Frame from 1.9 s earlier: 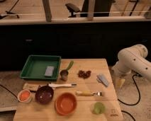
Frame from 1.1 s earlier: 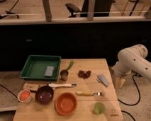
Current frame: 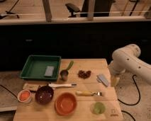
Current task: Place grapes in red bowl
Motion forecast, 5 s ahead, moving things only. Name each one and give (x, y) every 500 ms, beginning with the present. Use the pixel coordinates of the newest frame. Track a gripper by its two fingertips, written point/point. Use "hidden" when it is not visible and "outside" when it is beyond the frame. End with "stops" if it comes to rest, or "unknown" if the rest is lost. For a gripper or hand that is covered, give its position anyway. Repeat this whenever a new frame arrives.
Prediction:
robot's right gripper: (111, 86)/(107, 69) (108, 84)/(103, 68) (103, 82)/(99, 66) (99, 80)/(96, 65) (97, 79)/(94, 64) (95, 78)/(93, 63) (93, 77)/(91, 63) (91, 78)/(89, 63) (89, 78)/(88, 64) (89, 78)/(88, 65) (88, 79)/(87, 66)

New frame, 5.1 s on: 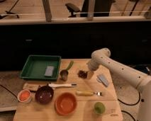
bunch of dark red grapes: (84, 74) (84, 74) (84, 74) (84, 74) (85, 74) (87, 75) (88, 71) (88, 70) (87, 71) stops
robot's right gripper: (88, 79)/(87, 66) (87, 80)/(86, 67) (87, 80)/(86, 68) (88, 81)/(87, 69) (88, 80)/(87, 72) (88, 76)/(88, 75) (89, 73)/(89, 72) (89, 72)/(89, 71) (89, 72)/(89, 71) (89, 73)/(89, 72) (90, 73)/(89, 72)

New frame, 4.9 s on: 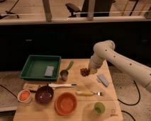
bunch of dark red grapes: (88, 72) (88, 72) (86, 74) (85, 76) (83, 78) (81, 81) (79, 83) (76, 86) (74, 89) (72, 91) (70, 94)
robot's right gripper: (90, 73)/(89, 72) (90, 74)/(89, 73) (89, 75)/(88, 74) (87, 77)/(87, 77) (85, 80)/(85, 79) (83, 82)/(83, 81) (81, 84)/(81, 83) (79, 86)/(78, 85) (76, 89)/(76, 88) (75, 92)/(74, 91) (73, 94)/(72, 93)

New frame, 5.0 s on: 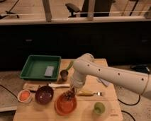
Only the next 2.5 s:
bunch of dark red grapes: (70, 94) (69, 95) (68, 96) (67, 97) (67, 98) (67, 99)
robot's right gripper: (73, 94)/(72, 93) (72, 95)/(71, 94) (71, 96)/(70, 95) (71, 96)/(69, 96) stops

